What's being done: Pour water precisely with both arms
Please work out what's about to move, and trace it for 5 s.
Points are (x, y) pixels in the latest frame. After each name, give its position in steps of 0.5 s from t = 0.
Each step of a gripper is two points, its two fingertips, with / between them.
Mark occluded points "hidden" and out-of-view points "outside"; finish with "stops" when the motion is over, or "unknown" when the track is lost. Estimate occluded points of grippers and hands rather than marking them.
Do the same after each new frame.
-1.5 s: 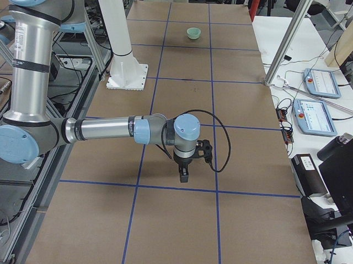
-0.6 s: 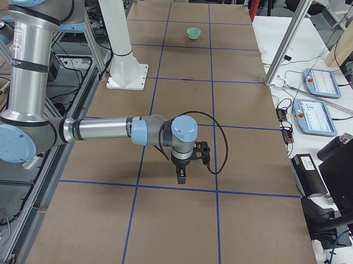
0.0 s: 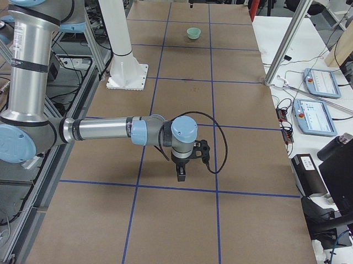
pale green bowl: (194, 34) (194, 34) (194, 34) (194, 34) (194, 39) (193, 52) (193, 65) (193, 72) (193, 75) stops
robot's left gripper: (193, 3)/(192, 8) (194, 13)/(193, 17) (194, 24)/(193, 28) (194, 28)/(193, 32) (194, 33)/(194, 33) (199, 40)/(199, 40) (193, 61)/(193, 61) (190, 72)/(190, 72) (191, 73)/(191, 73) stops

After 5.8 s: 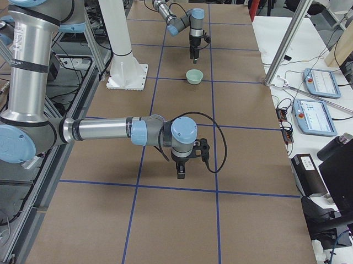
robot's left gripper: (192, 59)/(194, 63) (188, 51)/(191, 56) stops
robot's right gripper: (178, 155)/(180, 174) (177, 150)/(183, 167) (173, 156)/(183, 170) (170, 157)/(181, 170) (171, 156)/(181, 168) (171, 150)/(180, 163) (173, 148)/(182, 161) (175, 149)/(183, 161) (176, 148)/(185, 160) (179, 146)/(187, 157) (180, 145)/(188, 157)

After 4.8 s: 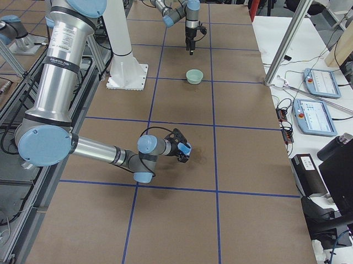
light blue cup: (184, 151) (185, 150) (185, 149) (188, 143) (193, 133) (197, 117) (199, 97) (196, 86) (191, 79) (189, 74) (191, 72)
robot's left gripper: (188, 51)/(191, 56) (188, 51)/(191, 56) (188, 51)/(191, 56) (188, 51)/(191, 55) (189, 50)/(192, 54) (193, 48)/(196, 52) (197, 46)/(200, 50) (199, 45)/(202, 49) (199, 44)/(202, 49) (198, 42)/(201, 47) (199, 33)/(202, 38)
robot's right gripper: (179, 145)/(188, 157) (180, 146)/(189, 157) (181, 146)/(189, 156) (184, 142)/(190, 151) (190, 130)/(197, 138) (194, 114)/(201, 122) (197, 94)/(202, 101) (191, 79)/(195, 85) (186, 77)/(191, 79) (188, 75)/(194, 74) (189, 77)/(196, 74)

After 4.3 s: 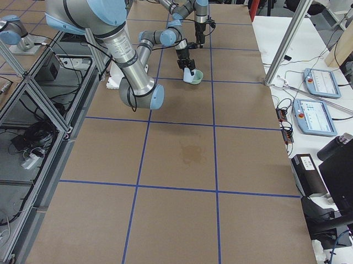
light blue cup: (189, 75) (190, 73) (192, 71) (194, 69) (194, 69) (196, 70) (198, 72) (200, 75) (200, 84) (200, 100) (199, 115)
robot's left gripper: (198, 44)/(201, 48) (198, 37)/(201, 42) (200, 31)/(202, 36) (201, 30)/(203, 35) (201, 30)/(203, 35) (201, 30)/(203, 35) (201, 30)/(203, 35) (201, 30)/(204, 35) (202, 31)/(205, 35) stops
robot's right gripper: (186, 76)/(192, 76) (189, 76)/(196, 74) (189, 76)/(196, 72) (191, 73)/(198, 68) (191, 73)/(198, 68) (192, 73)/(200, 67) (193, 73)/(200, 67) (196, 73)/(202, 69) (201, 81)/(205, 83) (203, 93)/(206, 98) (198, 112)/(199, 120)

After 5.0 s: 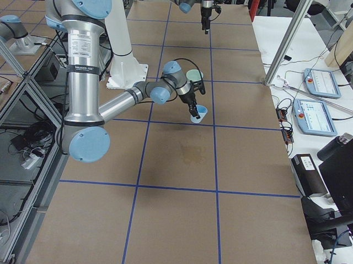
light blue cup: (199, 114) (195, 126) (191, 137) (188, 143) (186, 142) (183, 142) stops
robot's left gripper: (204, 30)/(206, 34) (204, 31)/(206, 35) (204, 30)/(206, 34) (203, 31)/(206, 35) (203, 32)/(206, 35) (203, 31)/(206, 35) (202, 33)/(205, 37) (196, 47)/(199, 52) (192, 65)/(194, 71) (192, 71)/(194, 76) (194, 70)/(194, 71)
robot's right gripper: (198, 111)/(199, 118) (197, 128)/(196, 138) (193, 138)/(192, 148) (187, 139)/(186, 149) (184, 138)/(184, 148) (183, 135)/(183, 148) (181, 130)/(181, 144) (183, 130)/(184, 144) (187, 130)/(188, 145) (189, 130)/(191, 145) (191, 130)/(193, 146)

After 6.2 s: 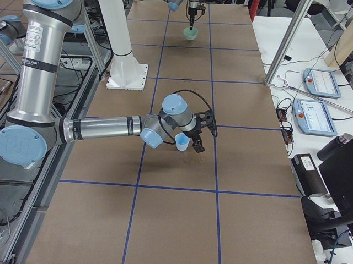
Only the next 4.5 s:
robot's left gripper: (192, 30)/(192, 30) (191, 26)/(191, 26) (194, 21)/(193, 24) (200, 8)/(198, 13) outside/(201, 3) outside/(201, 1) stops
robot's right gripper: (200, 134)/(203, 150) (200, 133)/(202, 149) (200, 134)/(202, 150) (206, 135)/(208, 151) (203, 140)/(205, 157) (199, 148)/(201, 165) (199, 152)/(201, 170) (198, 153)/(200, 171) stops

